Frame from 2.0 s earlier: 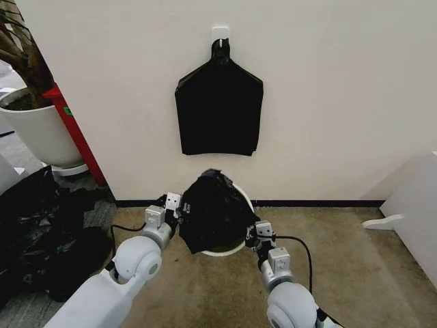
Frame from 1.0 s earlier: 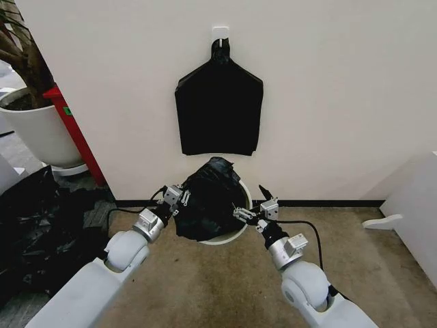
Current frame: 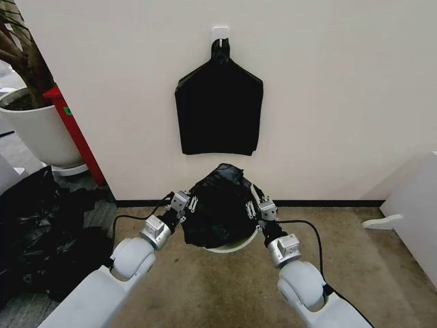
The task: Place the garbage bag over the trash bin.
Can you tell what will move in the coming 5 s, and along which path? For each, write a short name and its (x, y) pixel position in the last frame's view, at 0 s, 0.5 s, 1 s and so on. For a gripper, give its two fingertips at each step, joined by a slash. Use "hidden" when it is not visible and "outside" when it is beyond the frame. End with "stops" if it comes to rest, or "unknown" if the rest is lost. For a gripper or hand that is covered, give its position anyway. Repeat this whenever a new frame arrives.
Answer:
black garbage bag: (221, 208) (226, 208) (231, 208) (224, 201) (218, 194) (221, 196) (226, 200) (227, 201) (227, 199) (230, 198) (232, 197)
white trash bin: (223, 215) (226, 216) (228, 217) (223, 208) (218, 199) (222, 201) (227, 206) (228, 205) (228, 201) (230, 199) (232, 197)
robot's left gripper: (200, 185)/(201, 186) (200, 186)/(200, 187) (204, 184)/(205, 185) (196, 168)/(197, 169) (190, 169)/(191, 169) (196, 176)/(196, 176) (202, 179)/(203, 179) (201, 177)/(202, 178) (195, 170)/(196, 170) (197, 170)/(198, 170) (201, 170)/(202, 170)
robot's right gripper: (251, 187)/(245, 189) (256, 181)/(256, 181) (269, 190)/(269, 190) (257, 206)/(257, 206) (270, 199)/(261, 206) (243, 201)/(220, 223) (228, 209)/(213, 220) (219, 220)/(218, 221) (215, 245)/(215, 245) (231, 241)/(231, 241) (244, 230)/(244, 230)

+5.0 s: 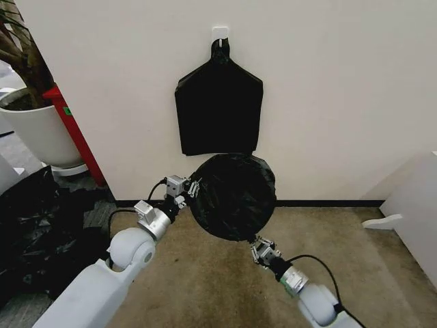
black garbage bag: (232, 197) (230, 197) (230, 199) (238, 206) (240, 210) (244, 221) (244, 222) (247, 224) stops
white trash bin: (232, 197) (230, 197) (230, 199) (238, 207) (240, 210) (244, 220) (244, 221) (246, 223) stops
robot's left gripper: (201, 170)/(202, 170) (201, 168)/(202, 169) (200, 175)/(201, 176) (210, 180)/(211, 180) (211, 182)/(212, 182) (216, 192)/(217, 192) (217, 194)/(218, 195) (220, 196)/(221, 196) stops
robot's right gripper: (244, 230)/(244, 230) (228, 247)/(228, 247) (233, 243)/(226, 261) (236, 200)/(230, 202) (239, 196)/(239, 197) (248, 200)/(248, 200) (251, 201)/(251, 201) (243, 211)/(243, 211) (248, 204)/(248, 204) (243, 220)/(243, 221) (232, 206)/(232, 206)

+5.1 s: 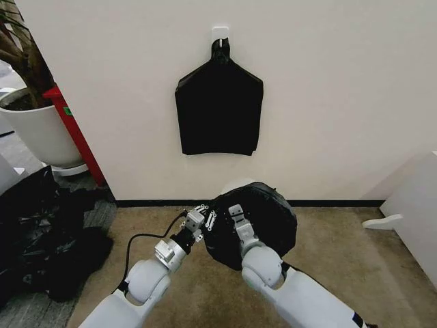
black garbage bag: (250, 225) (251, 230) (253, 234) (252, 235) (248, 231) (240, 220) (229, 215) (218, 210) (213, 206) (216, 205) (219, 206)
white trash bin: (249, 224) (250, 228) (252, 231) (250, 232) (246, 228) (240, 220) (229, 215) (217, 210) (213, 207) (216, 206) (219, 207)
robot's left gripper: (220, 197)/(221, 198) (221, 201)/(222, 202) (223, 203)/(224, 204) (222, 203)/(222, 204) (219, 199)/(220, 200) (210, 191)/(211, 192) (196, 190)/(197, 190) (187, 183)/(188, 183) (185, 179)/(185, 180) (188, 178)/(189, 179) (189, 178)/(190, 179)
robot's right gripper: (232, 204)/(232, 204) (252, 193)/(252, 193) (237, 208)/(237, 208) (241, 209)/(241, 209) (249, 218)/(249, 218) (228, 199)/(220, 203) (234, 175)/(209, 192) (271, 158)/(243, 173) (273, 169)/(248, 186) (280, 170)/(257, 186) (284, 164)/(260, 179)

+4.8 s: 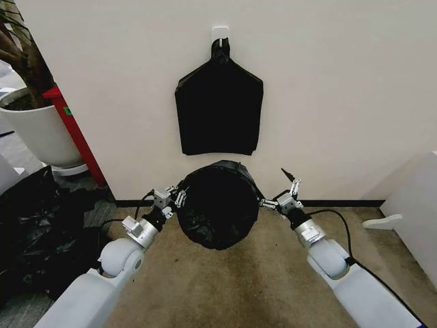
black garbage bag: (218, 205) (221, 207) (223, 212) (225, 213) (210, 197) (198, 194) (205, 194) (206, 193) (206, 202) (209, 217) (212, 231)
white trash bin: (218, 206) (221, 208) (223, 213) (225, 213) (210, 198) (201, 195) (209, 195) (209, 195) (208, 204) (210, 219) (213, 235)
robot's left gripper: (190, 178)/(191, 178) (192, 181)/(193, 181) (197, 185)/(197, 185) (197, 186)/(198, 186) (177, 183)/(178, 182) (169, 190)/(169, 189) (175, 189)/(176, 188) (173, 186)/(174, 186) (179, 202)/(180, 202) (184, 224)/(187, 223) (171, 229)/(188, 225)
robot's right gripper: (280, 169)/(257, 184) (285, 159)/(260, 174) (271, 164)/(251, 184) (282, 165)/(260, 179) (287, 163)/(258, 173) (269, 201)/(241, 212) (261, 213)/(237, 226) (263, 210)/(241, 226) (269, 192)/(241, 206) (274, 186)/(245, 198) (271, 188)/(243, 200)

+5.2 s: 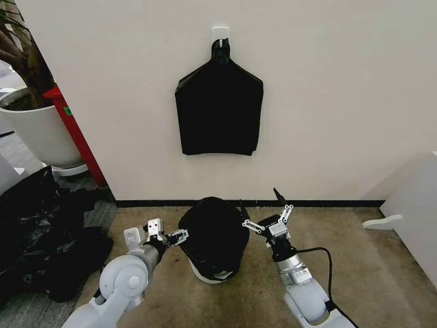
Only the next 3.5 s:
robot's left gripper: (164, 233)/(187, 228) (169, 237)/(189, 229) (173, 239)/(192, 232) (173, 238)/(193, 233) (176, 238)/(196, 232) (172, 228)/(194, 224) (167, 218)/(189, 214) (144, 174)/(170, 169)
robot's right gripper: (271, 189)/(242, 201) (262, 194)/(235, 207) (236, 191)/(212, 202) (225, 182)/(205, 195) (219, 186)/(201, 199) (226, 191)/(207, 203) (228, 178)/(206, 189) (307, 161)/(275, 162)

